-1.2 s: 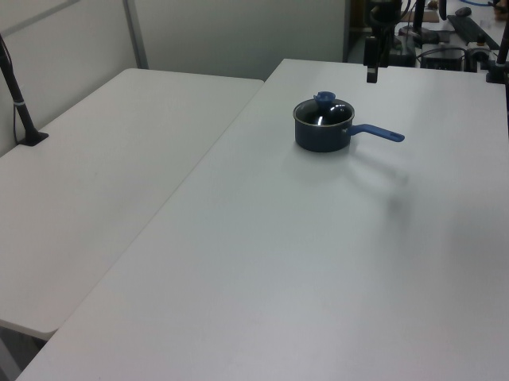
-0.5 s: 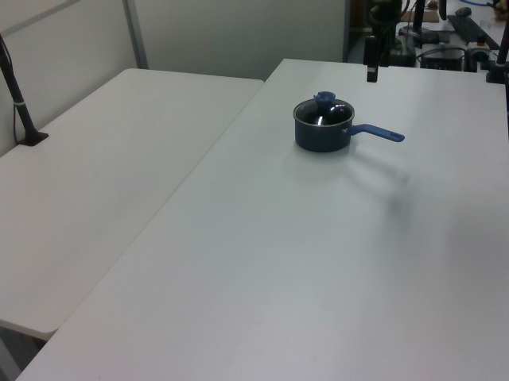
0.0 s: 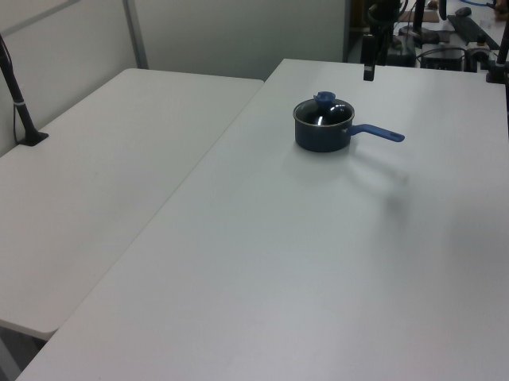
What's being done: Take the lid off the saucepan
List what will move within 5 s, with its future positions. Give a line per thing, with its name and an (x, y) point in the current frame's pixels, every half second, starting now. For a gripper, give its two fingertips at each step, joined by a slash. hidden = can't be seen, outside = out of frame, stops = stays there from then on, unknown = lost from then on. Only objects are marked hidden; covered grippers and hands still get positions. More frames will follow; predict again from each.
glass lid with blue knob: (324, 110) (324, 110) (324, 110) (324, 110) (324, 110) (324, 110) (323, 110) (322, 110) (321, 107) (319, 95) (308, 101)
gripper: (380, 67)/(369, 81) (363, 72)/(349, 86) (352, 72)/(334, 84) (342, 82)/(324, 94) (337, 88)/(319, 99) (334, 88)/(315, 99) (331, 98)/(314, 109) (328, 98)/(314, 107) (327, 93)/(313, 101) (326, 79)/(312, 87) (312, 83)/(299, 92)

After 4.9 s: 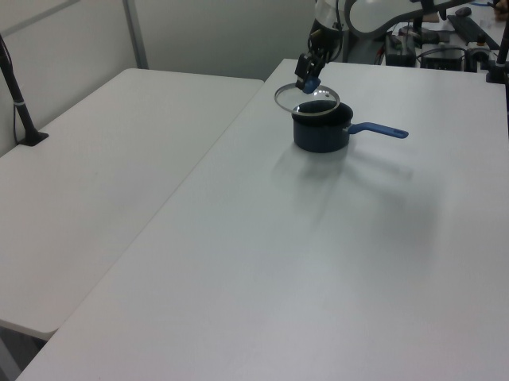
glass lid with blue knob: (307, 98) (312, 125) (325, 155) (339, 179) (349, 197) (353, 199) (361, 200) (366, 201) stops
gripper: (312, 81)/(300, 89) (314, 105)/(303, 115) (325, 136)/(316, 148) (336, 155)/(329, 169) (349, 179)/(343, 195) (353, 180)/(348, 196) (360, 181)/(357, 197) (369, 175)/(363, 198) (365, 146)/(358, 169) (372, 106)/(362, 126) (377, 75)/(368, 91)

